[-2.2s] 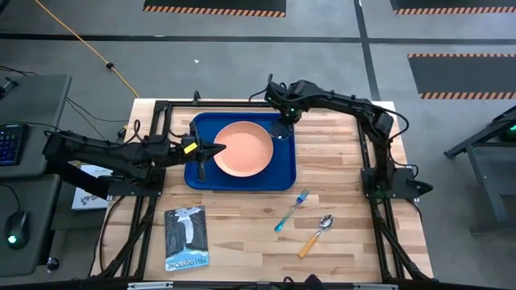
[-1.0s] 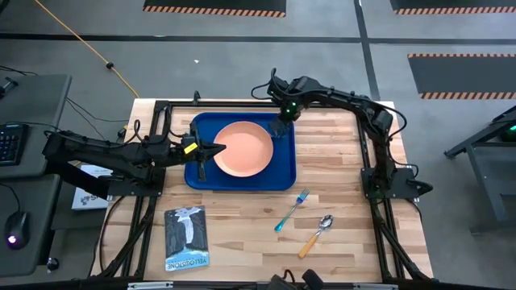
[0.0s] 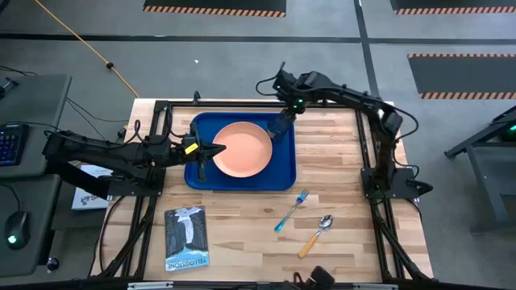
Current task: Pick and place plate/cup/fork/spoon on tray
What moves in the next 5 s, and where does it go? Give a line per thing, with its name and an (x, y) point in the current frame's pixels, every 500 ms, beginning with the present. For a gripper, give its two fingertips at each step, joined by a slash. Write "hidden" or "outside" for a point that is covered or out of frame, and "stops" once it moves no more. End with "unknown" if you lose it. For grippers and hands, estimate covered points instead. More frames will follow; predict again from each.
robot's left gripper: (226, 147)/(226, 147) (226, 147)/(226, 147) (226, 146)/(226, 146) (226, 146)/(226, 146) (226, 146)/(226, 146) (237, 152)/(237, 152) (275, 173)/(276, 183) (293, 206)/(295, 216) (292, 205)/(295, 214) (290, 205)/(293, 213) (290, 210)/(291, 212)
robot's right gripper: (287, 118)/(294, 111) (311, 130)/(317, 123) (305, 146)/(308, 139) stops

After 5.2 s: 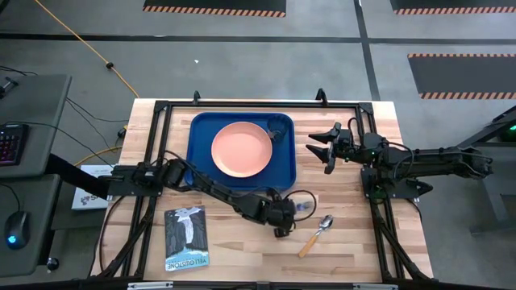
blue fork: (289, 211) (263, 189) (219, 164) (200, 154) stops
robot's left gripper: (288, 208)/(288, 209) (273, 182)/(273, 182) (213, 147)/(214, 147) (202, 147)/(202, 147) (198, 146)/(199, 146) (198, 146)/(199, 146) (197, 145)/(201, 146) (218, 132)/(222, 137) (218, 153)/(218, 160) stops
robot's right gripper: (307, 145)/(309, 136) (306, 145)/(308, 136) (306, 143)/(309, 134) (307, 142)/(309, 133) (307, 142)/(309, 133) (307, 142)/(309, 133) (307, 142)/(309, 134) (307, 142)/(309, 133) (307, 142)/(310, 133) (307, 142)/(309, 133) (311, 169)/(307, 158)

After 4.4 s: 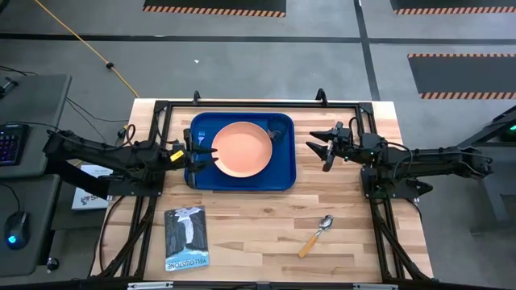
spoon with orange handle: (316, 236) (316, 236) (316, 236) (316, 236) (316, 236) (316, 236) (312, 232) (307, 229) (303, 225) (277, 188) (272, 177)
robot's left gripper: (218, 151)/(218, 158) (217, 149)/(218, 156) (217, 150)/(218, 157) (217, 150)/(219, 157) (218, 150)/(219, 158) (218, 151)/(219, 158) (218, 151)/(219, 158) (218, 151)/(219, 158) (218, 151)/(219, 158) (224, 157)/(224, 164) (243, 167)/(244, 173)
robot's right gripper: (307, 142)/(309, 133) (309, 155)/(307, 145) (306, 203)/(305, 191) (322, 236)/(322, 225) (322, 238)/(320, 228) (317, 235)/(314, 224) (317, 238)/(313, 228) (315, 233)/(313, 229) (306, 220)/(306, 220) (281, 188)/(281, 188) (276, 174)/(276, 174)

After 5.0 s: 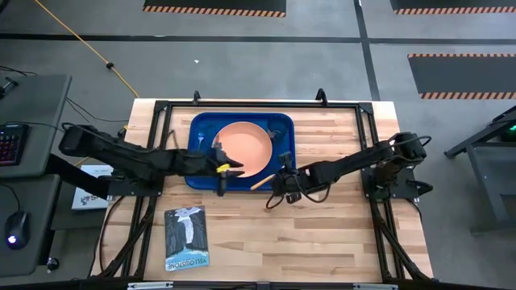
spoon with orange handle: (272, 177) (273, 177) (273, 178) (273, 178) (257, 176) (251, 167) (253, 152) (259, 157) (262, 158) stops
robot's left gripper: (243, 167)/(244, 173) (260, 179)/(261, 188) (263, 182)/(263, 192) (260, 182)/(260, 183) (252, 174)/(252, 175) (232, 151)/(232, 152) (238, 155)/(238, 155) (244, 157)/(244, 158) (248, 158)/(248, 159) (249, 158)/(249, 161) (250, 164)/(252, 170)
robot's right gripper: (276, 174)/(276, 174) (278, 174)/(278, 174) (278, 177)/(278, 177) (277, 178)/(277, 178) (284, 172)/(283, 163) (280, 170)/(284, 161) (278, 153)/(282, 149) (278, 151)/(283, 147) (275, 152)/(279, 150) (277, 150)/(277, 150) (281, 144)/(281, 144)

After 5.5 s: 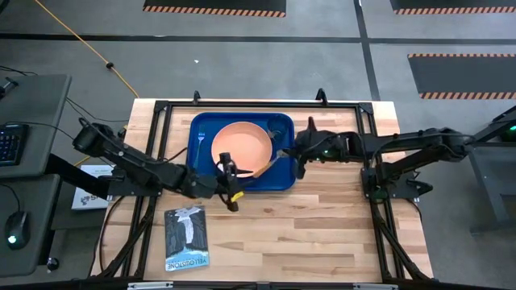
spoon with orange handle: (268, 165) (262, 170) (260, 170) (248, 164) (228, 155) (208, 147) (203, 148) (204, 151) (207, 151) (210, 150) (211, 150)
robot's left gripper: (253, 173)/(254, 181) (254, 170)/(256, 181) (257, 171)/(259, 180) (257, 172)/(258, 173) (236, 157)/(236, 158) (209, 156)/(210, 156) (203, 163)/(204, 163) (206, 165)/(207, 164) (209, 164)/(210, 163) (212, 162)/(213, 162) (213, 161)/(214, 161)
robot's right gripper: (283, 149)/(283, 149) (274, 157)/(274, 157) (272, 157)/(272, 157) (273, 156)/(273, 156) (289, 148)/(293, 139) (289, 154)/(293, 145) stops

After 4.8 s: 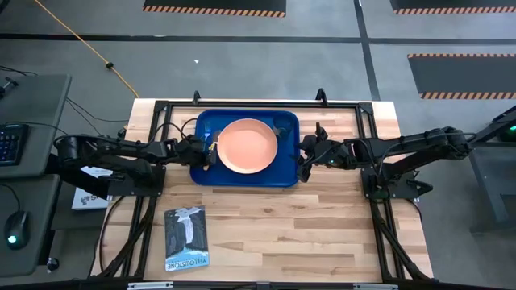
robot's left gripper: (212, 161)/(213, 161) (213, 162)/(216, 162) (212, 161)/(219, 162) (209, 161)/(217, 161) (205, 155)/(213, 159) (209, 172)/(209, 172) (209, 174)/(209, 174) (209, 170)/(209, 170) (211, 166)/(211, 166) (211, 166)/(211, 166) (209, 171)/(209, 171)

